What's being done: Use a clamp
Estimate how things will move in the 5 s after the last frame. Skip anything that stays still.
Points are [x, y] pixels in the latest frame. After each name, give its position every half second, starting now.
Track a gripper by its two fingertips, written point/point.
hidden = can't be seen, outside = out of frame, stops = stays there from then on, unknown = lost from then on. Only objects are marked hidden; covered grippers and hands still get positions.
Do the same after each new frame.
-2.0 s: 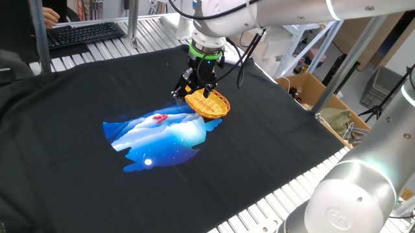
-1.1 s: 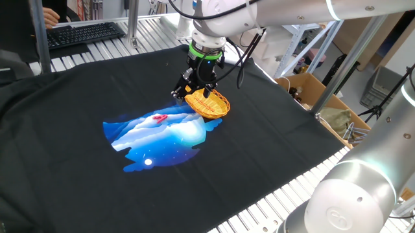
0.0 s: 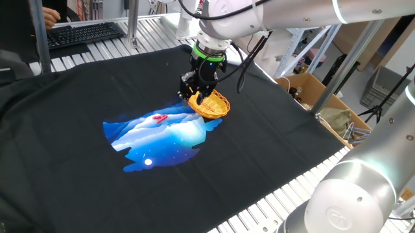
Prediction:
gripper: [182, 104]/[200, 102] [189, 105]/[192, 105] [189, 105]/[192, 105] [189, 105]/[192, 105] [189, 105]/[192, 105] [189, 105]/[192, 105] [184, 110]/[184, 110] [183, 111]/[183, 111] [178, 112]/[178, 112] [174, 111]/[174, 111] [170, 110]/[170, 110]

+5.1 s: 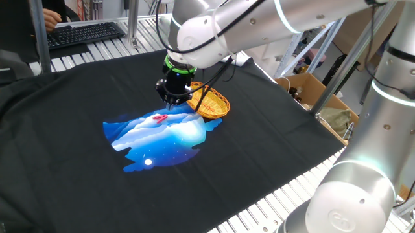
gripper: [169, 109]/[169, 109] [165, 109]/[165, 109] [162, 109]/[162, 109] [160, 108]/[160, 108] [160, 108]/[160, 108] [160, 108]/[160, 108] [160, 108]/[160, 108] [160, 109]/[160, 109] [159, 109]/[159, 109] stops

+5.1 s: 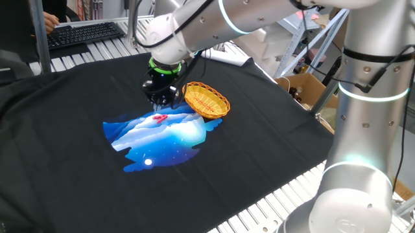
gripper: [157, 110]/[157, 110] [153, 111]/[157, 112] [150, 112]/[155, 114] [148, 111]/[156, 115] [147, 110]/[156, 115] [147, 110]/[156, 116] [147, 111]/[156, 116] [148, 111]/[156, 117] [149, 111]/[157, 117] [149, 110]/[161, 118] [150, 111]/[161, 120]

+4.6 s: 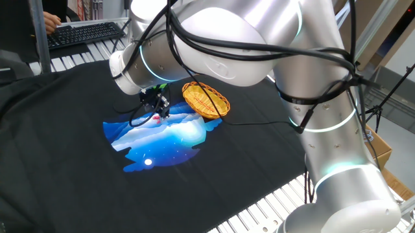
gripper: [149, 110]/[161, 119] [150, 111]/[161, 120] [151, 113]/[162, 122] [152, 113]/[163, 122] [152, 114]/[163, 122] [156, 118]/[158, 120] [155, 118]/[158, 120] [156, 118]/[159, 120] [152, 115]/[162, 121] [149, 112]/[166, 123] [150, 111]/[165, 122]

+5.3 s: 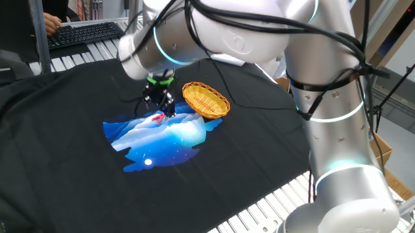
gripper: [150, 109]/[166, 120] [149, 103]/[166, 113] [151, 99]/[165, 105] [151, 99]/[165, 106] [151, 99]/[164, 105] [152, 99]/[166, 106] [151, 99]/[165, 105] [150, 101]/[163, 107] [148, 107]/[161, 113] [147, 110]/[161, 117] [147, 112]/[161, 119]

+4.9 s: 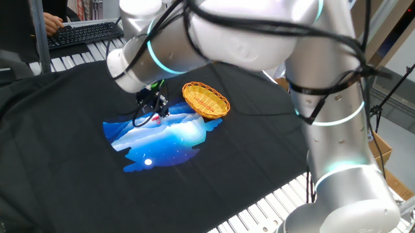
gripper: [147, 112]/[161, 119] [147, 113]/[160, 120] [148, 113]/[161, 120] [148, 115]/[161, 122] [148, 115]/[161, 122] [149, 116]/[160, 122] [150, 117]/[159, 121] stops

